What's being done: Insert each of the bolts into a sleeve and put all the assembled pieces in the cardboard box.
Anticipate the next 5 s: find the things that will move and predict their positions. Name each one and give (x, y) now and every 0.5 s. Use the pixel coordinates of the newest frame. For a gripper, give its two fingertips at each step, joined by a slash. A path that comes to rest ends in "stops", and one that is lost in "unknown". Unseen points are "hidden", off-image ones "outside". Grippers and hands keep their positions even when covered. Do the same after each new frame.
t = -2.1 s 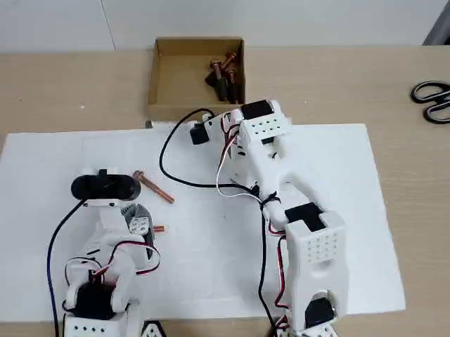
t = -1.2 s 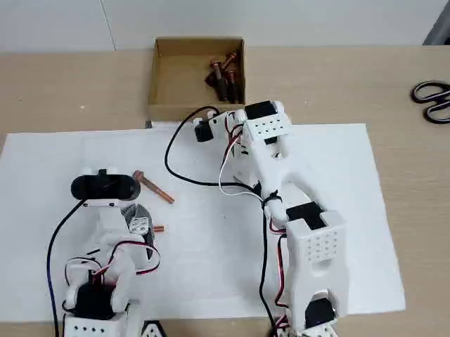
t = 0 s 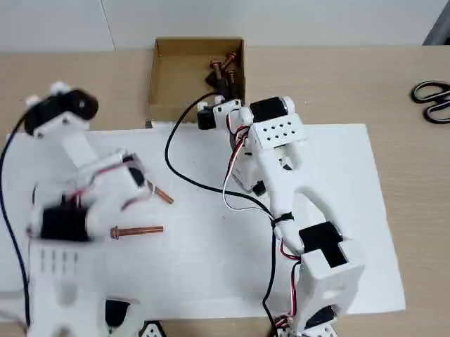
copper bolt: (153, 187) (153, 187) (153, 187) (153, 187) (153, 187) (153, 187) (153, 188) (153, 190) (135, 163) (113, 152) (116, 159)
left gripper: (114, 157)/(120, 154) (126, 172)/(136, 167) (133, 180)/(146, 173) (131, 177)/(151, 164) (130, 186)/(148, 175) (132, 189)/(148, 179) (135, 190)/(149, 181) (139, 190)/(150, 183) (123, 157)/(133, 151) (103, 144)/(113, 140) (104, 150)/(116, 147)
right gripper: (247, 178)/(274, 168) (251, 181)/(273, 172) (254, 179)/(268, 172) (255, 178)/(266, 173) (255, 178)/(266, 173) (255, 178)/(266, 173) (255, 178)/(266, 173) (255, 178)/(266, 173) (266, 185)/(277, 179) (280, 193)/(291, 186) (275, 200)/(287, 193)

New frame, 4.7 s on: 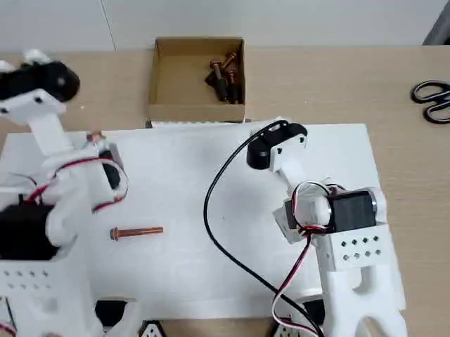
copper bolt: (103, 152) (124, 164) (145, 176) (165, 188) (177, 189) (188, 191) (198, 194) (205, 201) (210, 210) (212, 219) (213, 221)
left gripper: (93, 143)/(104, 140) (112, 155)/(124, 152) (131, 167)/(143, 163) (150, 178)/(163, 174) (162, 180)/(175, 175) (174, 181)/(187, 177) (185, 184)/(199, 180) (193, 191)/(207, 188) (199, 201)/(213, 199) (200, 210)/(214, 210) (202, 211)/(215, 214)
right gripper: (286, 196)/(297, 188) (268, 203)/(280, 195) (251, 210)/(262, 203) (233, 218)/(244, 210) (226, 222)/(238, 214) (220, 226)/(231, 217) (216, 228)/(227, 220) (216, 228)/(227, 220) (216, 229)/(227, 221) stops

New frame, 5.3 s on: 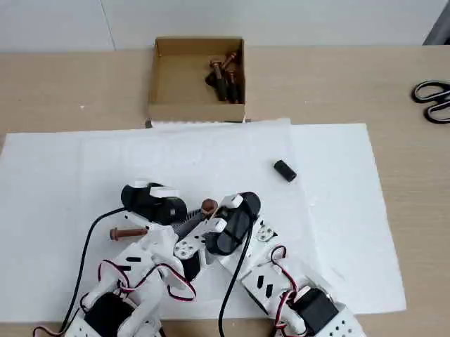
copper bolt: (215, 219) (216, 223) (217, 224) (217, 224) (217, 224) (227, 217) (264, 178) (265, 128) (235, 79) (222, 64) (219, 70)
left gripper: (203, 211)/(217, 213) (202, 207)/(218, 223) (201, 204)/(218, 227) (198, 202)/(216, 226) (178, 192)/(198, 211) (141, 184)/(149, 185) (122, 198)/(128, 198) stops
right gripper: (214, 230)/(226, 222) (214, 230)/(225, 222) (214, 230)/(225, 222) (214, 230)/(225, 222) (214, 230)/(225, 222) (222, 222)/(234, 215) (256, 178)/(270, 175) (256, 129)/(271, 126) (227, 83)/(241, 79) (218, 68)/(232, 64) (221, 74)/(238, 69)

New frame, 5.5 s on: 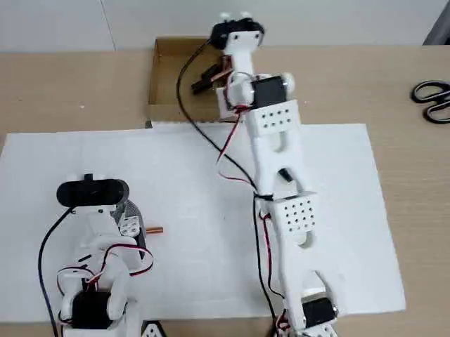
left gripper: (124, 200)/(129, 201) (124, 200)/(129, 201) (123, 198)/(128, 198) (120, 194)/(126, 195) (121, 194)/(127, 196) (124, 198)/(129, 199) (124, 199)/(130, 200) (117, 190)/(122, 190) (101, 161)/(107, 159) (92, 158)/(99, 155) (99, 205)/(107, 199)
right gripper: (224, 80)/(243, 74) (241, 117)/(260, 111) (255, 152)/(275, 146) (266, 165)/(285, 159) (267, 174)/(287, 168) (273, 174)/(292, 168) (275, 173)/(295, 168) (273, 164)/(295, 158) (272, 160)/(295, 154) (281, 166)/(302, 161) (298, 164)/(316, 161)

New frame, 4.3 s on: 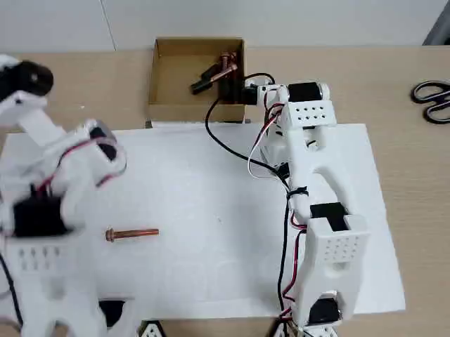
copper bolt: (132, 234) (132, 234) (132, 234) (132, 234) (132, 234) (133, 231) (134, 216) (136, 210) (136, 210) (135, 205) (127, 193)
left gripper: (89, 131)/(96, 128) (97, 199)/(105, 194) (101, 207)/(109, 201) (110, 217)/(130, 199) (111, 232)/(130, 216) (112, 241)/(130, 228) (111, 228)/(127, 216) (111, 215)/(136, 196) (117, 215)/(143, 194) (121, 210)/(136, 199) (114, 196)/(125, 188)
right gripper: (272, 168)/(295, 161) (295, 164)/(313, 161) (301, 164)/(319, 161) (304, 157)/(322, 155) (307, 157)/(322, 156) stops

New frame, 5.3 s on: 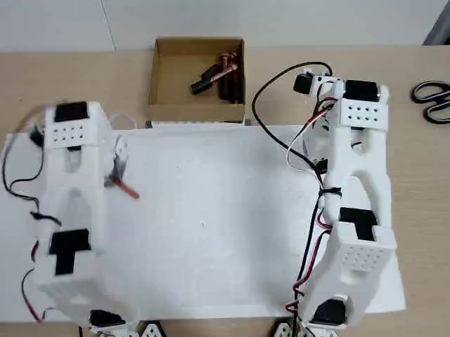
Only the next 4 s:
copper bolt: (120, 184) (117, 156) (102, 146) (118, 139) (117, 155) (117, 170) (136, 179) (164, 184) (191, 189)
black sleeve: hidden hidden hidden hidden hidden (245, 194) (239, 199) (229, 209) (219, 219)
left gripper: (108, 186)/(118, 179) (103, 153)/(112, 146) (88, 133)/(98, 128) (109, 129)/(122, 128) (110, 148)/(123, 149) (108, 162)/(122, 160) (125, 169)/(140, 166) (152, 175)/(167, 172) (179, 182)/(194, 179)
right gripper: (309, 157)/(321, 156) (305, 146)/(317, 143) (297, 185)/(309, 180) (297, 191)/(309, 185) (289, 201)/(301, 196) (257, 202)/(269, 195) (232, 204)/(245, 196) (223, 214)/(235, 205) (213, 223)/(225, 214)

